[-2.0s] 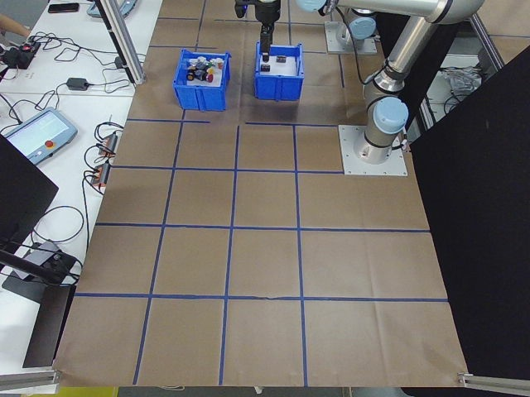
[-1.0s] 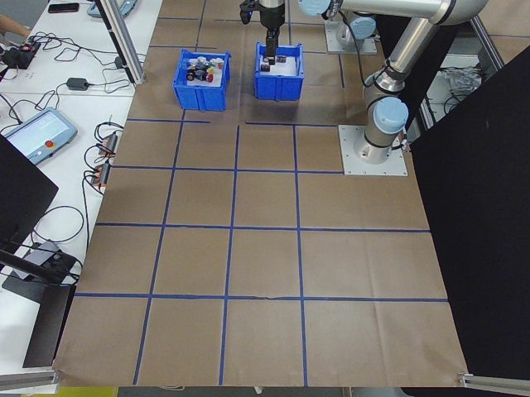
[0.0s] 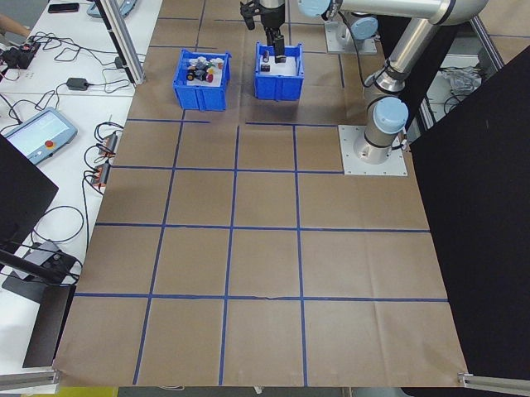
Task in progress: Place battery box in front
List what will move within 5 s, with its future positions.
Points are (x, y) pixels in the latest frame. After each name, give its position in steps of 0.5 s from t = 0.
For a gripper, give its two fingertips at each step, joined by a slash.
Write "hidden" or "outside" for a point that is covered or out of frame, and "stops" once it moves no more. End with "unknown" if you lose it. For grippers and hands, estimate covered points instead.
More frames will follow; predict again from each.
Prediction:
blue bin with colorful buttons: (202, 79) (202, 79) (202, 79) (202, 79) (202, 79) (202, 79) (202, 79) (200, 73) (200, 48) (200, 22) (203, 3)
blue bin with black batteries: (279, 71) (279, 71) (279, 71) (279, 71) (279, 71) (279, 71) (279, 71) (277, 72) (265, 75) (253, 78) (240, 80)
left gripper: outside outside outside (201, 43)/(224, 44) (205, 55)/(227, 56) (209, 66)/(230, 67) (213, 74)/(230, 74) (219, 71)/(225, 71) outside outside outside
right gripper: (281, 61)/(270, 50) (287, 61)/(272, 52) (293, 60)/(274, 54) (300, 60)/(277, 55) (301, 62)/(280, 58) (303, 64)/(284, 61) (302, 66)/(288, 64) (296, 68)/(291, 67) (287, 70)/(282, 69) (279, 71)/(274, 71) (268, 72)/(263, 71)

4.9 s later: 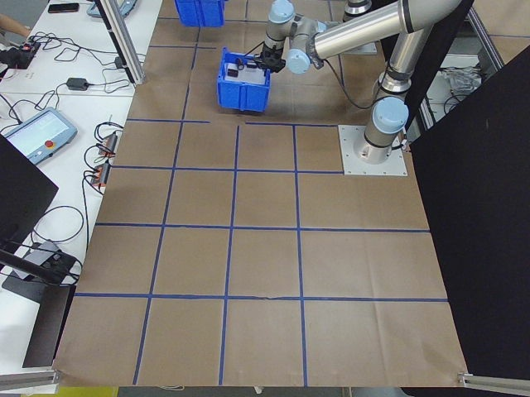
blue bin with colorful buttons: (200, 3) (216, 3) (232, 4) (245, 6) (253, 10) (262, 24) (271, 38) (275, 50) (276, 57) (277, 63) (277, 67)
blue bin with black batteries: (244, 80) (227, 77) (209, 75) (196, 73) stops
left gripper: outside outside outside outside outside outside (288, 26)/(293, 26) (293, 38)/(298, 38) (294, 45)/(299, 45) (295, 51)/(300, 51) (292, 55)/(301, 55)
right gripper: (272, 73)/(267, 72) (253, 69)/(247, 67) (234, 64)/(228, 63) (222, 59)/(211, 56) (226, 54)/(206, 47) (238, 58)/(224, 47) (245, 60)/(238, 46) (242, 60)/(242, 46) (246, 64)/(246, 49) (250, 67)/(250, 52) (250, 68)/(250, 53)

